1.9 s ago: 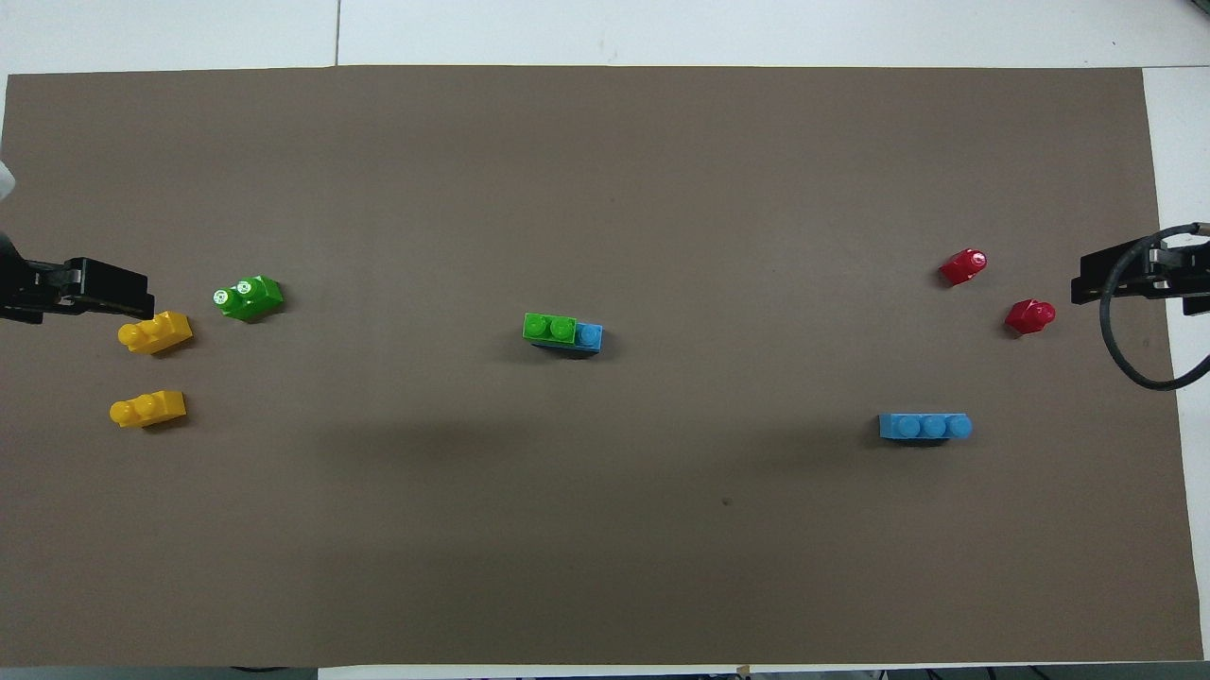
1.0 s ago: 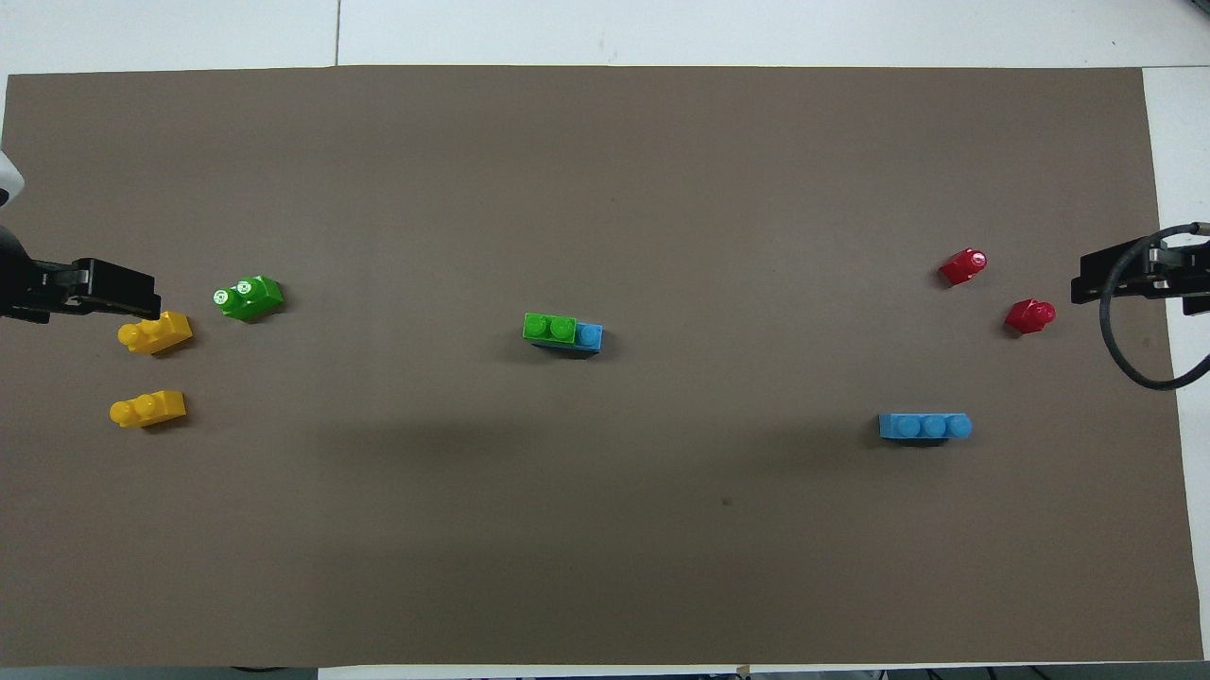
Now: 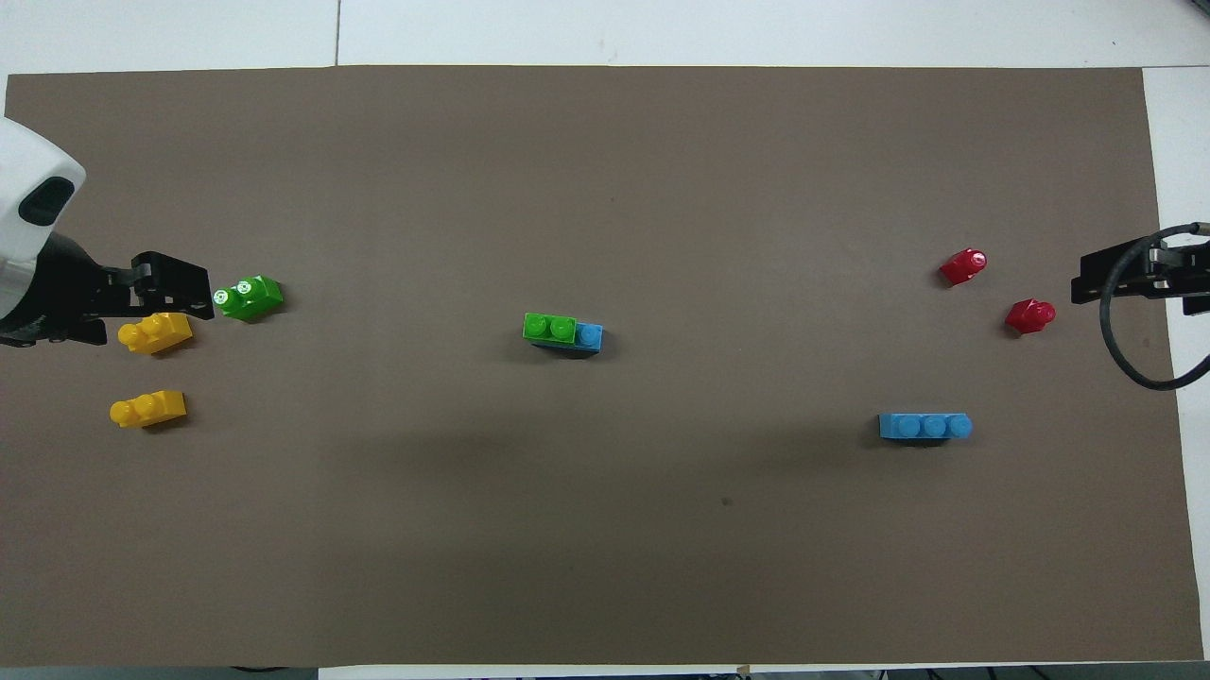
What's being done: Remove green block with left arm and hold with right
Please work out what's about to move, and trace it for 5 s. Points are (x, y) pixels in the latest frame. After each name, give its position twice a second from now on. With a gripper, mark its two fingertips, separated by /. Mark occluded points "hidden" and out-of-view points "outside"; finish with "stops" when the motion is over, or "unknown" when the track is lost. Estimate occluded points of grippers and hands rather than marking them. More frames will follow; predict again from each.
robot's left gripper: (203, 306)/(102, 331) (271, 303)/(181, 358) (300, 298)/(233, 372) (326, 288)/(286, 375) (427, 281)/(410, 365) (475, 283)/(460, 361) (510, 293)/(494, 367) (521, 292)/(506, 365) (536, 284)/(522, 356) (539, 289)/(527, 358) (545, 290)/(533, 359)
robot's right gripper: (1186, 301)/(1080, 291) (1179, 300)/(1074, 291) (1154, 291)/(1055, 267) (999, 348)/(937, 273) (872, 342)/(854, 254) (768, 324)/(763, 243) (690, 335)/(690, 258) (631, 347)/(636, 273) (601, 363)/(604, 292) (595, 365)/(597, 296) (592, 358)/(595, 290)

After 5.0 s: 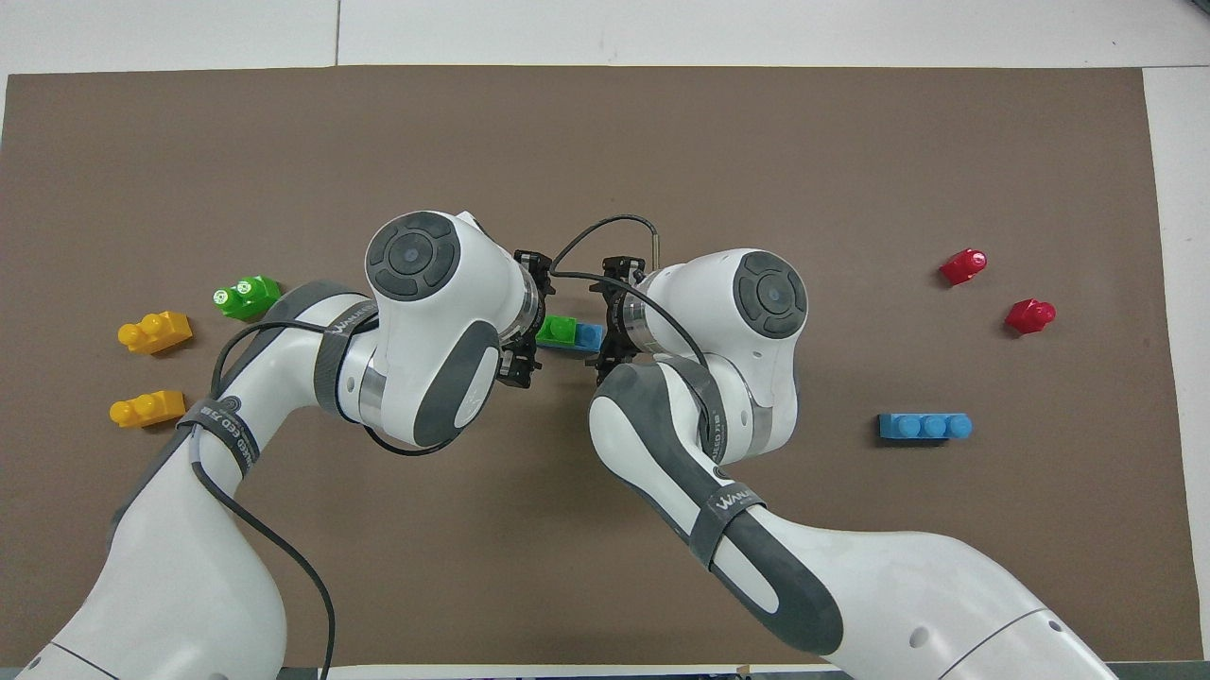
green block: (550, 331) (550, 331) (550, 331) (554, 327) (557, 324) (557, 322) (554, 320) (543, 311) (455, 330) (337, 360) (250, 388)
long blue block: (567, 336) (567, 336) (567, 336) (570, 333) (572, 329) (573, 327) (572, 326) (570, 324) (580, 298) (668, 258) (795, 281)
robot's left gripper: (545, 291)/(533, 359) (545, 294)/(533, 361) (545, 292)/(534, 359) (543, 300)/(533, 362) (544, 300)/(534, 361) (545, 300)/(540, 347) (544, 306)/(542, 331) (532, 294)/(530, 320) (450, 311)/(441, 338) (337, 338)/(318, 361) (247, 365)/(222, 379)
robot's right gripper: (592, 358)/(595, 290) (579, 373)/(580, 307) (585, 371)/(587, 305) (588, 356)/(590, 310) (594, 337)/(596, 313) (595, 337)/(596, 313) (594, 337)/(596, 313) (593, 335)/(595, 311) (599, 313)/(601, 288) (696, 271)/(696, 244) (821, 287)/(817, 261)

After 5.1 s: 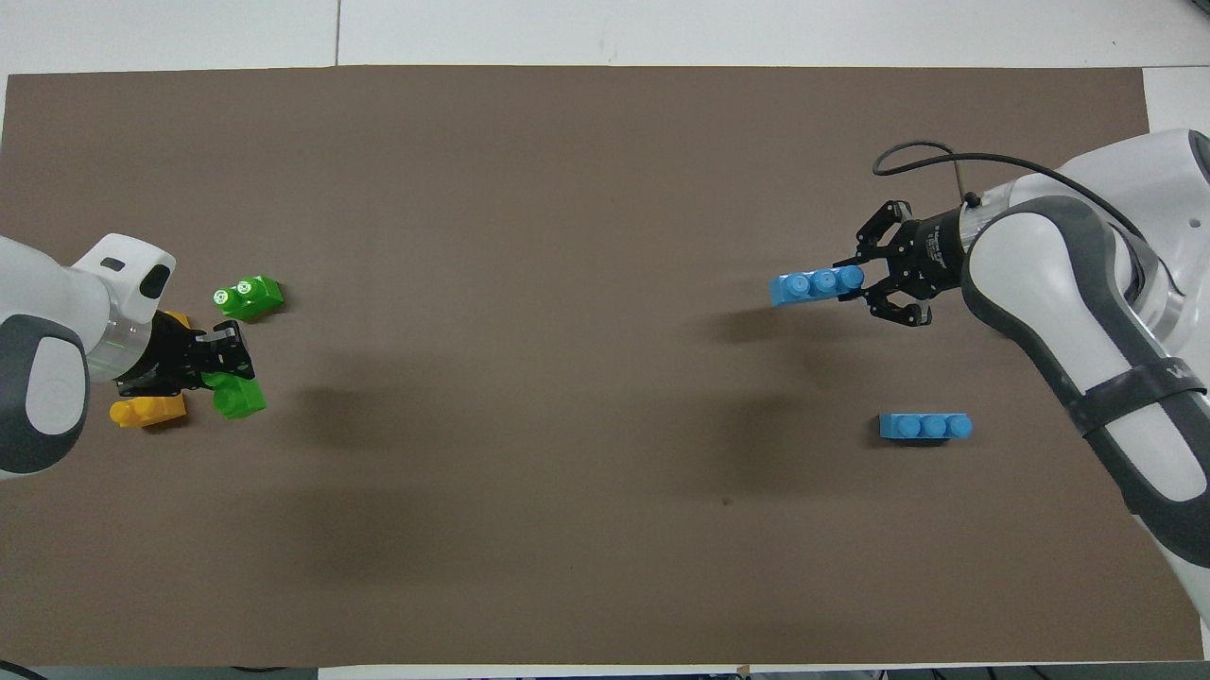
green block: (234, 393) (229, 403) (263, 402) stops
long blue block: (817, 285) (870, 328) (879, 334) (887, 331) (885, 332) (879, 334) stops
robot's left gripper: (244, 368)/(219, 380) (237, 386)/(213, 391) (275, 384)/(251, 388) (288, 386)/(242, 394) (265, 356)/(194, 369) (197, 314)/(111, 329) (158, 310)/(60, 323) (151, 328)/(48, 340) stops
robot's right gripper: (840, 294)/(835, 268) (891, 338)/(887, 313) (902, 344)/(899, 319) (911, 342)/(910, 317) (906, 343)/(904, 319) (897, 345)/(895, 321) (904, 354)/(898, 306) (927, 335)/(916, 265) (986, 293)/(957, 217) (1067, 269)/(988, 219) (1120, 267)/(1021, 252)

